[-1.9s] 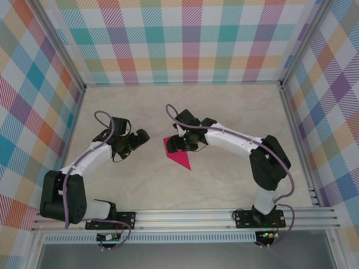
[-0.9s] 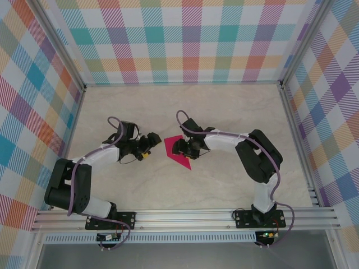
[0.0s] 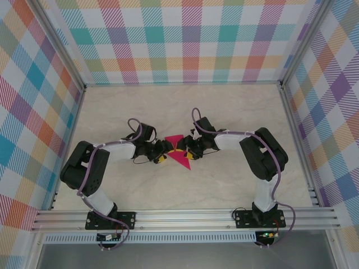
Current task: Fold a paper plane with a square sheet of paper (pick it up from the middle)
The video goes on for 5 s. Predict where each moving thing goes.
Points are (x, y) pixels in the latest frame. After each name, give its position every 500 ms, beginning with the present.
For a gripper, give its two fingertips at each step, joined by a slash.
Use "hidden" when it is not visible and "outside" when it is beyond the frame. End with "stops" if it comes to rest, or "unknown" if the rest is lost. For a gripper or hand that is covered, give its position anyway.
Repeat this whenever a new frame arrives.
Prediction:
robot's left gripper: (167, 157)/(174, 151) (169, 155)/(175, 150) (172, 153)/(172, 153) (175, 151)/(175, 151) (174, 149)/(174, 149) (174, 149)/(174, 149) (174, 149)/(174, 148) (159, 144)/(167, 138) (156, 150)/(165, 143) (169, 151)/(173, 148) (170, 151)/(174, 148)
robot's right gripper: (178, 150)/(185, 155) (178, 150)/(185, 155) (179, 151)/(185, 155) (182, 151)/(188, 148) (178, 161)/(187, 152) (176, 158)/(181, 151) (179, 153)/(180, 152) (179, 155)/(179, 154) (181, 154)/(181, 154) (182, 152)/(182, 152) (182, 156)/(182, 156)

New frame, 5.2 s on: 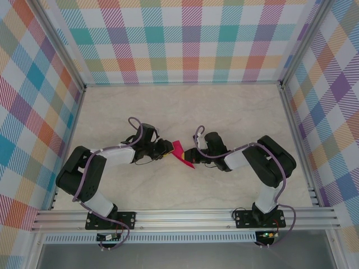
robot's left gripper: (171, 152)/(174, 149) (174, 152)/(176, 151) (176, 153)/(179, 151) (177, 153)/(179, 151) stops
robot's right gripper: (183, 156)/(183, 156) (184, 157)/(184, 157) (184, 156)/(185, 156) (185, 156)/(185, 156) (185, 156)/(185, 156) (184, 155)/(185, 156) (184, 155)/(185, 156) (184, 154)/(186, 156) (187, 157)/(190, 159) (188, 160)/(189, 160) (189, 161)/(190, 161)

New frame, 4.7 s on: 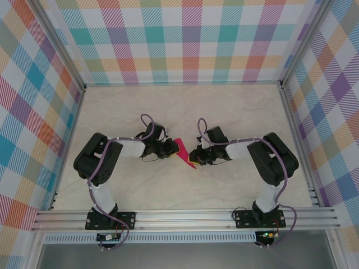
robot's right gripper: (188, 161)/(189, 161) (189, 161)/(190, 162) (189, 159)/(189, 160) (188, 159)/(189, 160) (188, 159)/(189, 160) (189, 157)/(191, 159) (191, 153)/(193, 154) (186, 161)/(187, 161) (188, 162)/(189, 162) stops

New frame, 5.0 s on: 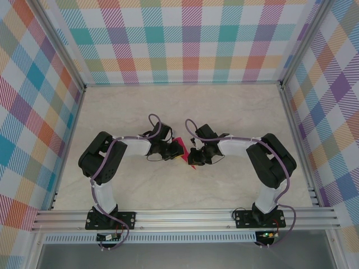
robot's left gripper: (183, 155)/(184, 154) (183, 155)/(184, 154) (183, 155)/(184, 154) (183, 155)/(184, 154) (183, 155)/(184, 154) (183, 155)/(184, 154) (183, 155)/(184, 154) (183, 155)/(184, 154) (180, 147)/(182, 147) (176, 148)/(178, 148) (175, 148)/(177, 148)
robot's right gripper: (189, 164)/(190, 164) (191, 166)/(192, 166) (193, 167)/(194, 167) (192, 166)/(193, 166) (192, 166)/(193, 166) (194, 169)/(195, 169) (185, 159)/(186, 159) (187, 161)/(187, 161) stops

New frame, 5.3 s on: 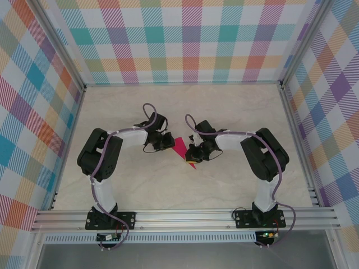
robot's left gripper: (171, 146)/(173, 145) (159, 135)/(161, 135) (173, 139)/(175, 138) (177, 147)/(178, 146) stops
robot's right gripper: (187, 162)/(187, 162) (186, 162)/(187, 162) (186, 162)/(187, 162) (186, 161)/(187, 162) (180, 152)/(181, 152) (182, 157)/(183, 157) (187, 164)/(188, 164) (192, 168)/(193, 168) (196, 169)/(197, 169) (187, 158)/(187, 159) (188, 160)/(188, 161)

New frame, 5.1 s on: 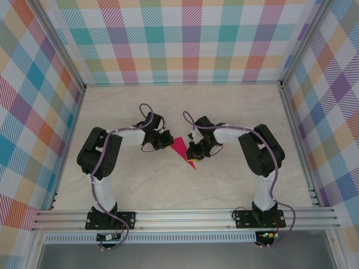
red folded paper: (181, 150) (181, 150) (181, 150) (181, 150) (181, 150) (181, 150) (181, 150) (180, 147) (188, 145) (185, 148) (182, 151)
robot's left gripper: (172, 144)/(172, 143) (165, 140)/(167, 139) (152, 134)/(158, 131) (161, 143)/(172, 139) (173, 144)/(186, 143) (173, 148)/(183, 147) (174, 150)/(178, 149) (177, 143)/(177, 143) (182, 140)/(182, 140) (178, 149)/(178, 149) (174, 150)/(174, 150)
robot's right gripper: (188, 160)/(188, 161) (187, 160)/(188, 160) (184, 147)/(192, 149) (200, 140)/(217, 145) (211, 143)/(229, 149) (211, 143)/(229, 149) (211, 143)/(228, 150) (212, 143)/(229, 150) (208, 137)/(223, 143) (195, 146)/(206, 149) (182, 153)/(192, 155)

